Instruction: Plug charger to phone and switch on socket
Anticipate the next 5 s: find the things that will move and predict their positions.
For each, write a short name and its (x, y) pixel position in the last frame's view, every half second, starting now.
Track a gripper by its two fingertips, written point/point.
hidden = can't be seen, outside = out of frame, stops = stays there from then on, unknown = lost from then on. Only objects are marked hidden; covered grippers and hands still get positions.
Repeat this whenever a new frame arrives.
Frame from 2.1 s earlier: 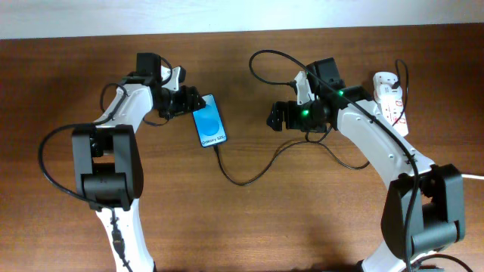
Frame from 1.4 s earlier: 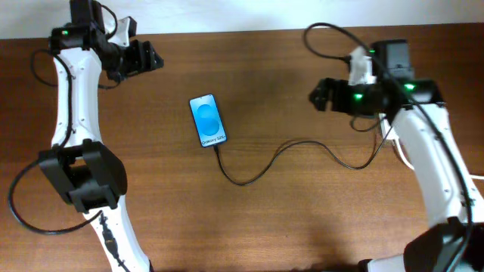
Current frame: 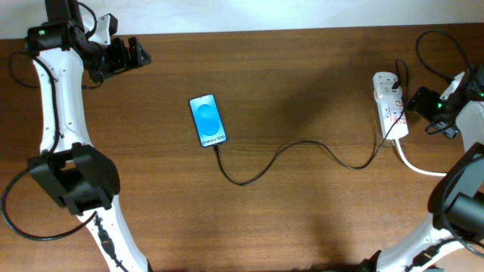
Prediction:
robot's right gripper: (411, 101)/(441, 120) (404, 99)/(436, 112) (406, 99)/(439, 112) (404, 101)/(436, 113) (401, 101)/(433, 114) (405, 102)/(436, 115) (402, 99)/(433, 113) (402, 99)/(432, 113) (400, 100)/(430, 114) (399, 102)/(429, 116) (383, 109)/(413, 122)

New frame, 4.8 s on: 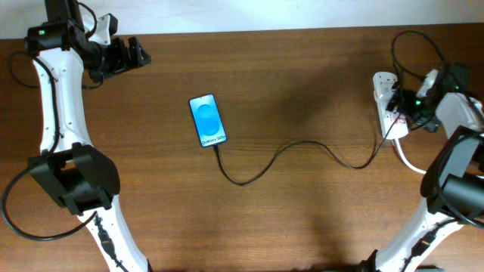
robot's left gripper: (121, 71)/(150, 59) (121, 71)/(150, 59) (121, 71)/(150, 59) (121, 71)/(150, 59) (121, 72)/(150, 59) (121, 72)/(150, 59) (121, 72)/(150, 59) (121, 72)/(150, 59) (121, 72)/(150, 59) (132, 35)/(167, 32) (123, 84)/(165, 87)
robot's right gripper: (390, 103)/(420, 117) (419, 109)/(450, 127) (444, 61)/(476, 84) (381, 93)/(421, 99) (352, 171)/(391, 173) (341, 148)/(383, 136) (330, 171)/(369, 161) (334, 169)/(374, 160) stops

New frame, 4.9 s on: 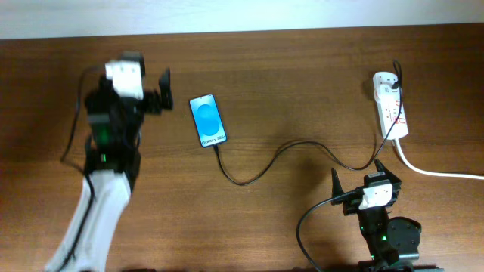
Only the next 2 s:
robot's left gripper: (125, 68)/(166, 71) (111, 153)/(155, 150) (112, 174)/(155, 170) stops

